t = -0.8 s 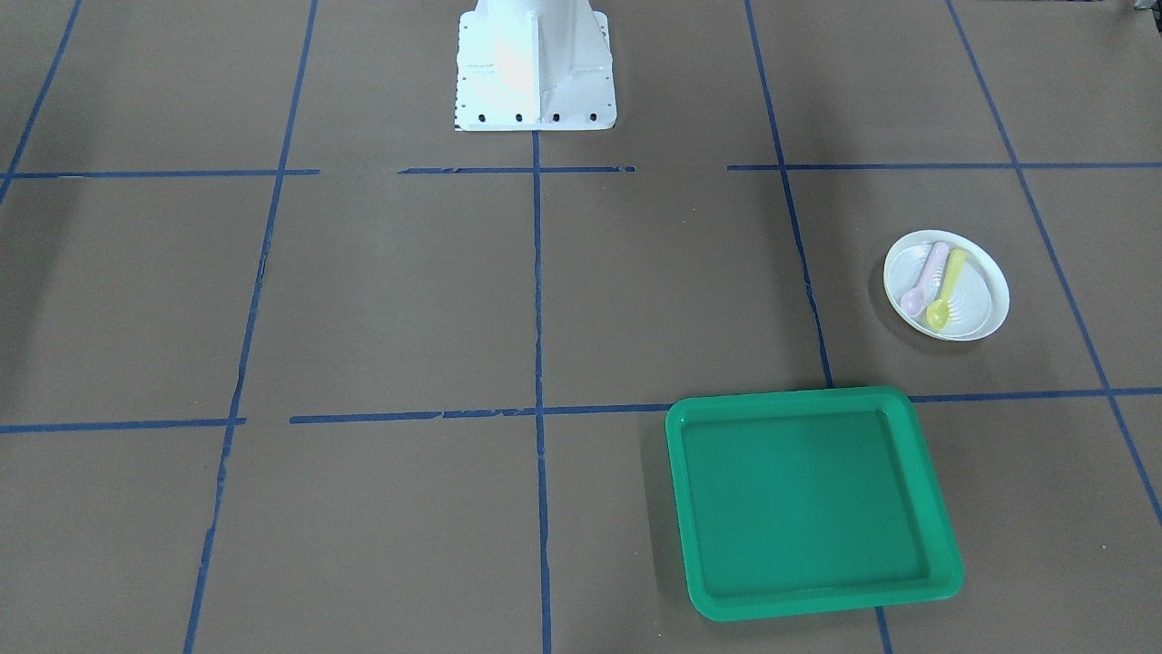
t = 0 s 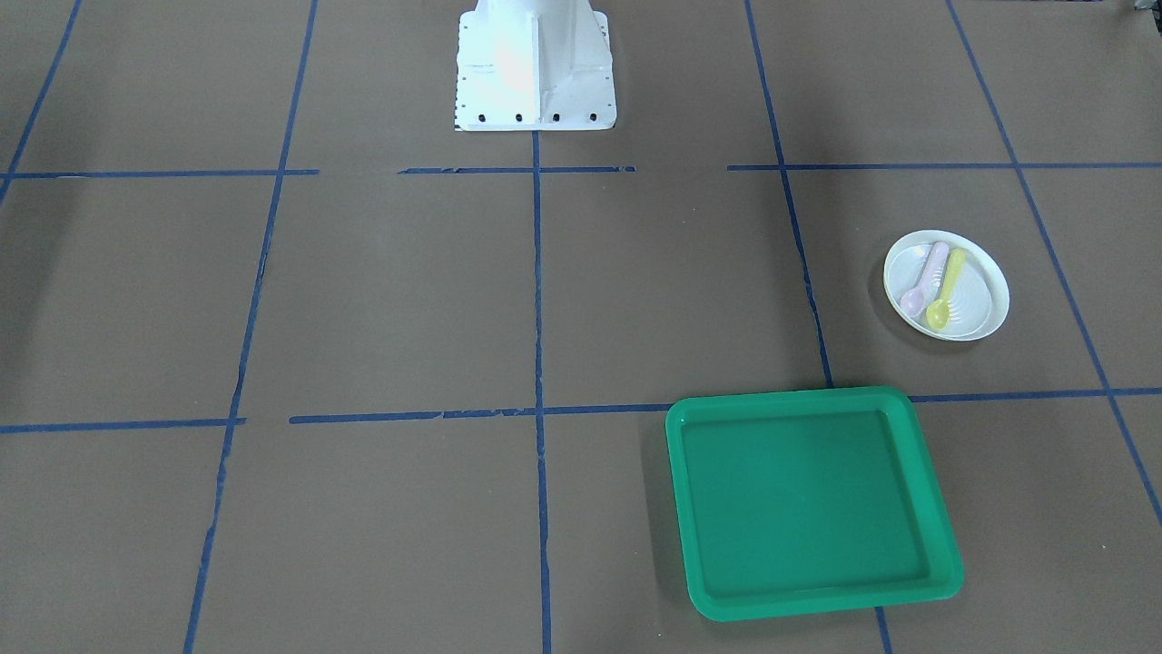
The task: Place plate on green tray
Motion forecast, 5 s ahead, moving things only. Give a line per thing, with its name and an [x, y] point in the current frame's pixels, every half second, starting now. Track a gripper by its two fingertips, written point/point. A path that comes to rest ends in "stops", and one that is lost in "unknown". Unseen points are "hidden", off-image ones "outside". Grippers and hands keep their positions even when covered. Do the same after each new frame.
white round plate: [946, 285] [946, 285] [946, 285] [946, 285] [945, 288] [945, 292] [944, 296] [923, 278] [904, 336] [885, 402] [860, 462]
pink plastic spoon: [924, 278] [924, 278] [924, 278] [924, 278] [924, 283] [924, 291] [924, 298] [901, 278] [881, 338] [861, 406] [835, 468]
yellow plastic spoon: [946, 289] [946, 289] [946, 289] [946, 289] [947, 293] [948, 298] [950, 303] [928, 287] [911, 344] [894, 409] [870, 468]
robot's left gripper: outside outside [1139, 284]/[1079, 279] [1059, 301]/[1005, 296] [1034, 301]/[987, 296] [1024, 300]/[989, 297] [1001, 296]/[999, 296] [985, 276]/[984, 276] [995, 317]/[994, 317] [971, 398]/[970, 398] [910, 441]/[908, 441]

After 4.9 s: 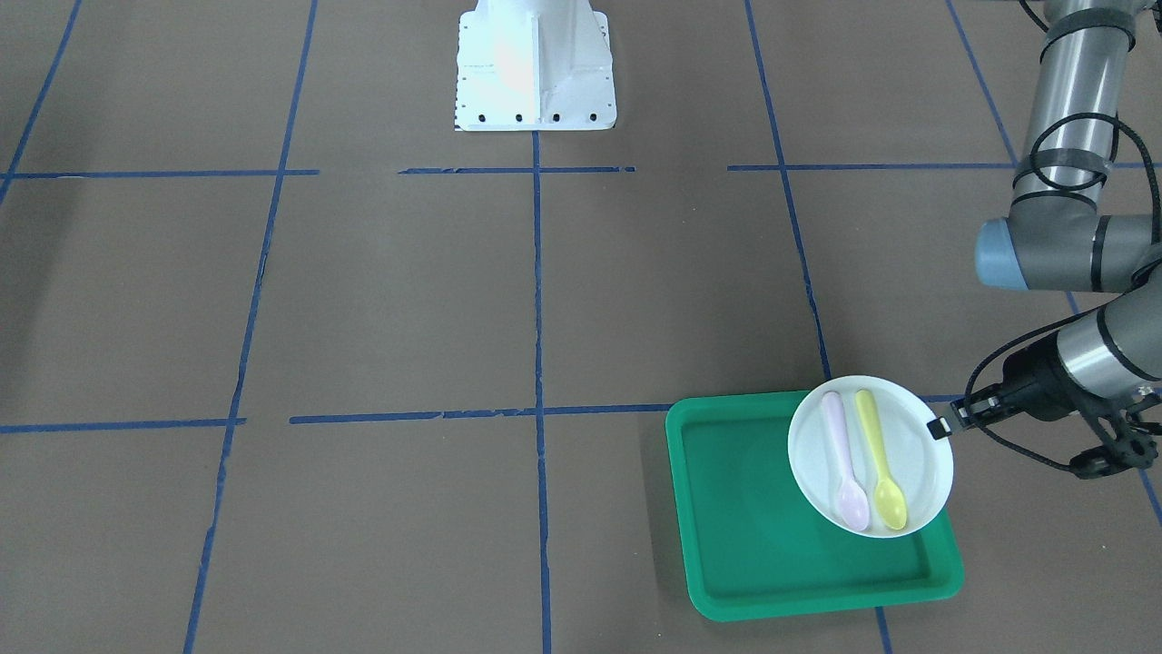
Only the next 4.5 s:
white round plate: [870, 456] [816, 491] [810, 498] stops
pink plastic spoon: [844, 461] [793, 498] [786, 505] stops
yellow plastic spoon: [881, 461] [824, 496] [817, 503] stops
robot's left gripper: [923, 437]/[922, 438] [875, 461]/[873, 462] [872, 473]/[869, 475] [888, 448]/[859, 458] [991, 398]/[943, 408] [1159, 315]/[1097, 317] outside outside outside outside

